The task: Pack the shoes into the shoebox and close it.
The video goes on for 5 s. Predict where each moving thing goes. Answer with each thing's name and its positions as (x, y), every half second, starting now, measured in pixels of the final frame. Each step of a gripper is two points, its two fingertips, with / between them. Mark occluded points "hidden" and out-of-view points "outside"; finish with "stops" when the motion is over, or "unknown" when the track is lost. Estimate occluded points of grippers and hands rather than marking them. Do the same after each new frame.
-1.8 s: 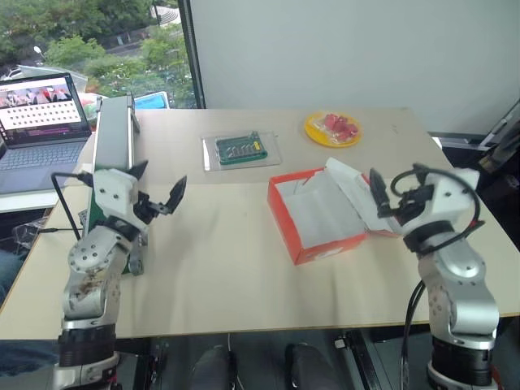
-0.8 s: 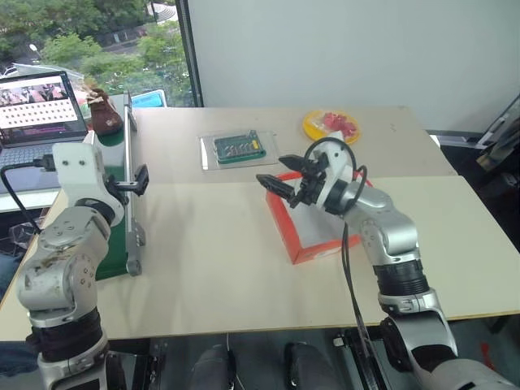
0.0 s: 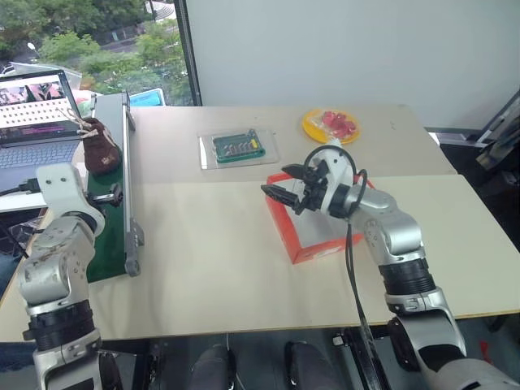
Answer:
brown shoe with white laces: (100, 147) (98, 173) (99, 184) (168, 154) (267, 115) (282, 115) (288, 117) (316, 110) (325, 155) (328, 200) (333, 209)
left gripper: (67, 180)/(117, 184) (73, 175)/(113, 181) (84, 184)/(117, 190) (155, 157)/(178, 161) (256, 114)/(269, 116) (271, 112)/(284, 114) (277, 113)/(290, 116) (220, 87)/(244, 87) (200, 102)/(227, 109) (211, 124)/(236, 138) (205, 135)/(230, 148)
right gripper: (261, 187)/(281, 168) (258, 183)/(278, 164) (260, 182)/(280, 163) (274, 143)/(290, 134) (297, 87)/(307, 93) (294, 96)/(303, 102) (293, 106)/(301, 107) (321, 102)/(328, 99) (328, 145)/(335, 142) (330, 192)/(336, 187) (330, 203)/(336, 195)

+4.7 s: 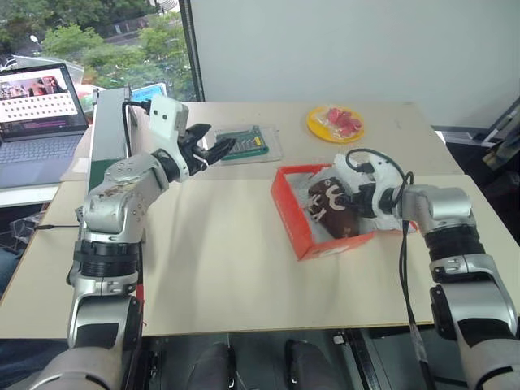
brown shoe with white laces: hidden hidden hidden (112, 97) (108, 119) (105, 144) (104, 168) (109, 185) (193, 119) (275, 110) (303, 107)
left gripper: (210, 125)/(236, 139) (201, 142)/(225, 154) (160, 139)/(192, 147) (97, 171)/(142, 175) (86, 192)/(134, 194) (74, 193)/(119, 196) (79, 192)/(123, 195) (91, 192)/(123, 193) (181, 130)/(205, 132) (256, 125)/(277, 131) (241, 114)/(268, 120)
right gripper: (336, 202)/(341, 196) (325, 205)/(333, 195) (295, 160)/(317, 145) (260, 180)/(278, 164) (237, 206)/(256, 186) (242, 210)/(260, 189) (247, 210)/(265, 189) (250, 208)/(269, 188) (253, 159)/(274, 149) (284, 92)/(289, 104) (308, 94)/(314, 98)

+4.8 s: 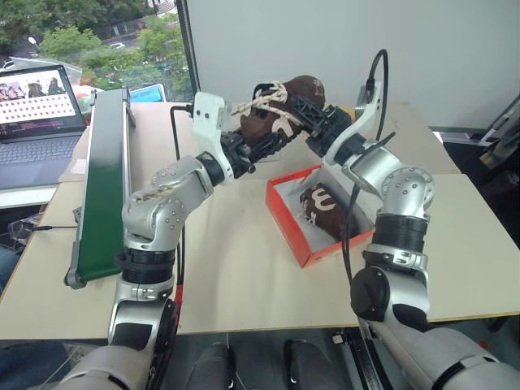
brown shoe with white laces: (331, 214) (331, 214) (331, 214) (331, 218) (330, 225) (329, 233) (329, 231) (328, 229) (326, 228) (323, 227) (322, 224)
brown shoe with white laces: (281, 111) (335, 101) (329, 165) (328, 197) (330, 207) (332, 217) (333, 216) (333, 214) (331, 213) (328, 211) (326, 208)
red shoebox with hinged lid: (332, 213) (332, 213) (332, 213) (332, 214) (333, 216) (333, 218) (335, 216) (336, 215) (334, 214) (331, 213) (335, 199)
left gripper: (260, 129)/(280, 135) (213, 90)/(249, 98) (204, 107)/(240, 115) (200, 118)/(235, 126) (200, 126)/(235, 133) (201, 134)/(234, 141) (229, 156)/(257, 175) (258, 175)/(276, 202) (266, 177)/(280, 207) (258, 174)/(273, 204) (253, 165)/(271, 195)
right gripper: (288, 97)/(294, 106) (336, 89)/(344, 85) (328, 151)/(335, 146) (321, 187)/(329, 180) (317, 205)/(326, 196) (312, 222)/(322, 212) (327, 218)/(341, 201) (379, 229)/(390, 219) (392, 243)/(399, 245) (377, 237)/(383, 235) (385, 201)/(391, 195)

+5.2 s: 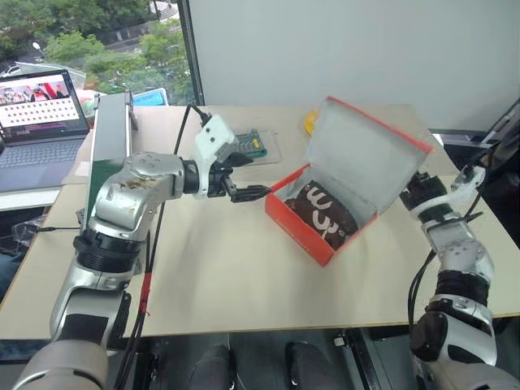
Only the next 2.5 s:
red shoebox with hinged lid: (340, 191) (320, 213) (322, 214) (326, 213) (323, 212) (318, 212)
left gripper: (253, 160)/(271, 190) (245, 154)/(266, 184) (220, 181)/(242, 203) (224, 178)/(247, 200) (230, 205)/(252, 226) (229, 234)/(253, 253)
right gripper: (393, 180)/(400, 175) (327, 184)/(332, 182) (301, 206)/(309, 202) (348, 184)/(364, 178) (363, 223)/(388, 221) (380, 255)/(411, 262)

